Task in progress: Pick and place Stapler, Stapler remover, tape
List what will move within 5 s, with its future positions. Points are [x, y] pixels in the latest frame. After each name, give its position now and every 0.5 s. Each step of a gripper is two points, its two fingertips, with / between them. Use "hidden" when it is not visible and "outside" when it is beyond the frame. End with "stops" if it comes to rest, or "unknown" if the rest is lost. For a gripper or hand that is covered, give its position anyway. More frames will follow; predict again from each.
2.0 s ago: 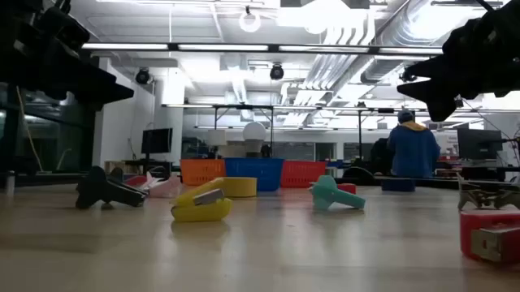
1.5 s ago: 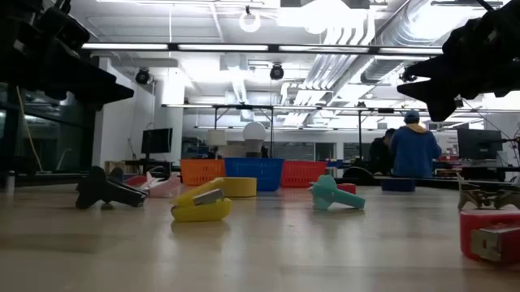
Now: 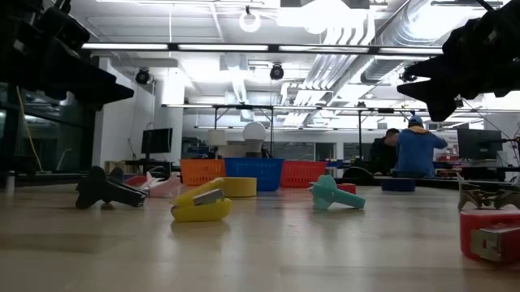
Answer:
robot's right gripper: [406, 75]/[398, 91] [407, 81]/[397, 87] [407, 78]/[397, 87] [397, 81]/[394, 93] [391, 83]/[397, 87] [400, 98]/[407, 95] [407, 143]/[411, 141] [402, 170]/[405, 169] [397, 178]/[399, 177] [398, 188]/[400, 187] [397, 188]/[398, 187]

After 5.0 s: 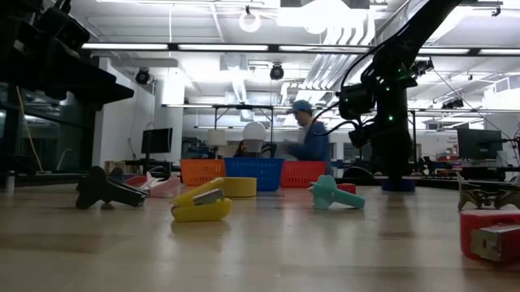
blue tape roll: [398, 185] [395, 175] [351, 142] [320, 145] [307, 156] [305, 165] [305, 169] hidden hidden hidden hidden
robot's right gripper: [397, 188]/[398, 187] [399, 183]/[399, 183] [351, 141]/[350, 141] [318, 145]/[318, 145] [304, 155]/[304, 155] [307, 170]/[307, 170] [308, 170]/[306, 169] [300, 144]/[299, 143] [334, 128]/[333, 130] [397, 125]/[397, 128] [475, 148]/[473, 151]

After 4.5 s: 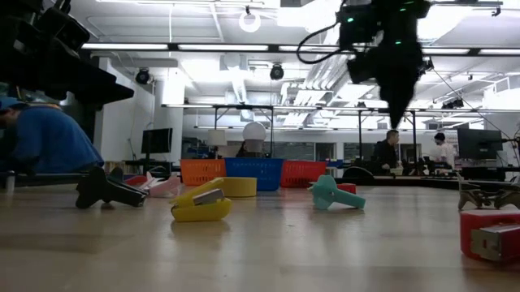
pinkish-red tape roll: hidden hidden hidden hidden hidden hidden hidden [371, 127] [324, 140] hidden hidden
robot's right gripper: [397, 125]/[397, 128] [475, 148]/[473, 151] outside outside outside outside outside [366, 128]/[367, 129] [309, 135]/[309, 136] [300, 160]/[300, 160] [298, 167]/[298, 168]

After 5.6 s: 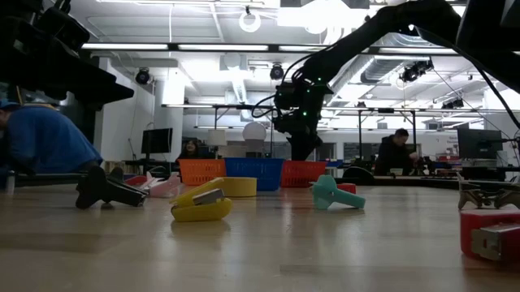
robot's right gripper: [296, 167]/[297, 168] [296, 167]/[300, 168] [301, 141]/[304, 143] [308, 138]/[308, 140] [307, 132]/[305, 135] [305, 141]/[302, 144] [306, 136]/[299, 138] [276, 118]/[268, 121] [256, 130]/[247, 131] [247, 163]/[236, 159] [244, 186]/[237, 181]

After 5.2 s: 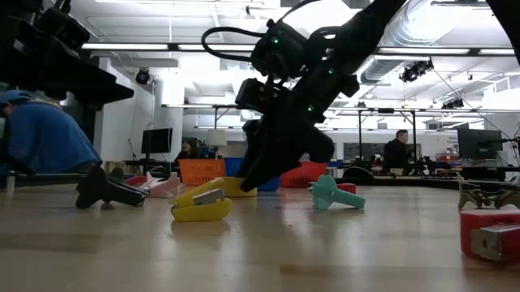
yellow tape roll: [236, 187] [250, 183] [286, 146] [303, 129] [302, 138] hidden hidden hidden hidden hidden hidden
robot's right gripper: [244, 187]/[238, 181] [246, 186]/[244, 184] [294, 136]/[293, 136] [302, 128]/[302, 128] [294, 139]/[295, 139] [290, 155]/[292, 155] [290, 163]/[292, 163] [290, 164]/[294, 164] [292, 165]/[297, 165] [292, 160]/[299, 161] [301, 148]/[308, 148]

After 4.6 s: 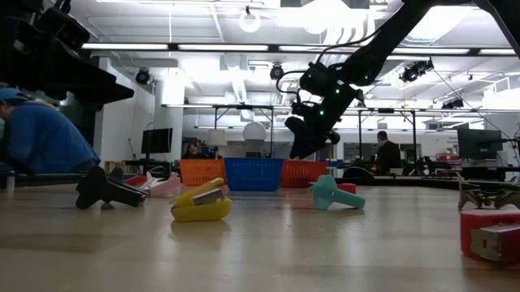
robot's right gripper: [292, 158]/[300, 158] [304, 144]/[311, 145] [314, 142]/[322, 142] [333, 143]/[342, 140] [355, 172]/[367, 168] [350, 176]/[364, 174] [344, 173]/[365, 172] [338, 174]/[362, 174] [335, 194]/[358, 192] [342, 198]/[352, 196] [345, 200]/[348, 200]

